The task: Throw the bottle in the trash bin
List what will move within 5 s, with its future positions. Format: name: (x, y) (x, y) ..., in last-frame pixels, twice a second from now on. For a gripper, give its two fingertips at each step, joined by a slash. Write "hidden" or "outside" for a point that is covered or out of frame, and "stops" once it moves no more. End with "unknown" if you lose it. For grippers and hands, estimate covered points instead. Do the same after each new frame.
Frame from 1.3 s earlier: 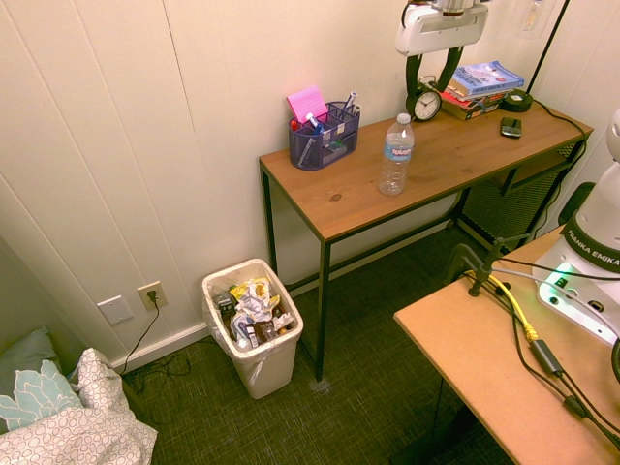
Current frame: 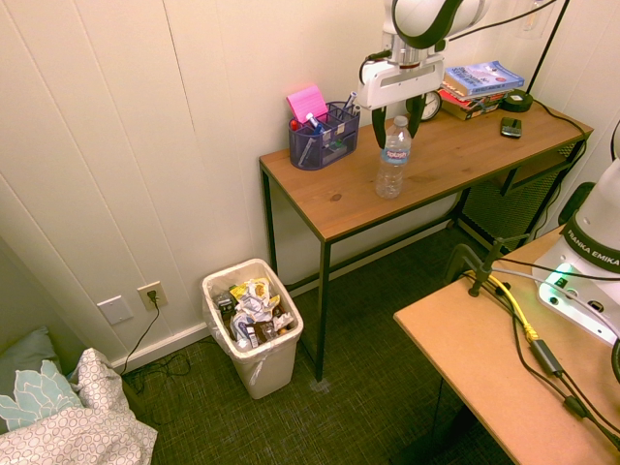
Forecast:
clear plastic water bottle: (394, 159) (393, 159) (389, 159) (379, 156) (345, 140) (298, 146) (281, 169) (264, 193) (251, 210) (253, 252) (243, 302)
robot gripper: (383, 148)/(412, 139) (379, 155)/(408, 143) (379, 155)/(402, 141) (372, 151)/(390, 134) (337, 136)/(357, 119) (290, 143)/(308, 125) (273, 167)/(289, 149) (256, 191)/(270, 173) (243, 210)/(256, 191) (238, 212)/(259, 192) (242, 189)/(268, 172)

